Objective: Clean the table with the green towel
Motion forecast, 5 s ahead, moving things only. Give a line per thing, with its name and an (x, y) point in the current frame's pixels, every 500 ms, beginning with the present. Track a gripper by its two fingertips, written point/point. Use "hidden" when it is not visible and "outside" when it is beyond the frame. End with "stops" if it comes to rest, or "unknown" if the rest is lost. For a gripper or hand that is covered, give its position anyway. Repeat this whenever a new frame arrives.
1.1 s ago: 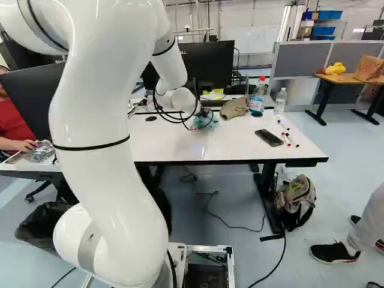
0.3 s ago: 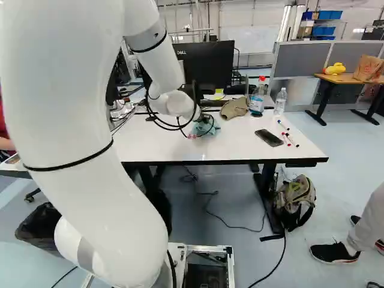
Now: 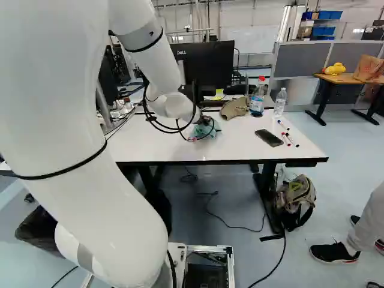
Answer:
green towel: (206, 129) (205, 129) (203, 125) (194, 123) (184, 125) (174, 126) (164, 128) (156, 129) (153, 137) (156, 143) (156, 143)
robot's right gripper: (207, 124)/(209, 125) (207, 124)/(209, 124) (203, 119)/(205, 119) (193, 118)/(196, 118) (183, 119)/(186, 119) (173, 120)/(176, 120) (163, 121)/(166, 121) (153, 122)/(156, 122) (146, 124)/(158, 122) (138, 124)/(164, 121) (146, 123)/(172, 121)

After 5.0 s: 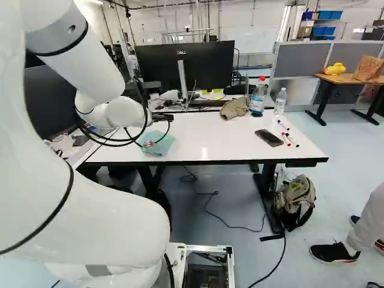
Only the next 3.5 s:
robot's right gripper: (146, 123)/(172, 121) (155, 123)/(181, 121) (165, 122)/(191, 122) (170, 122)/(196, 123) (170, 124)/(195, 124) (168, 127)/(194, 128) (166, 132)/(192, 133) (165, 136)/(191, 136)

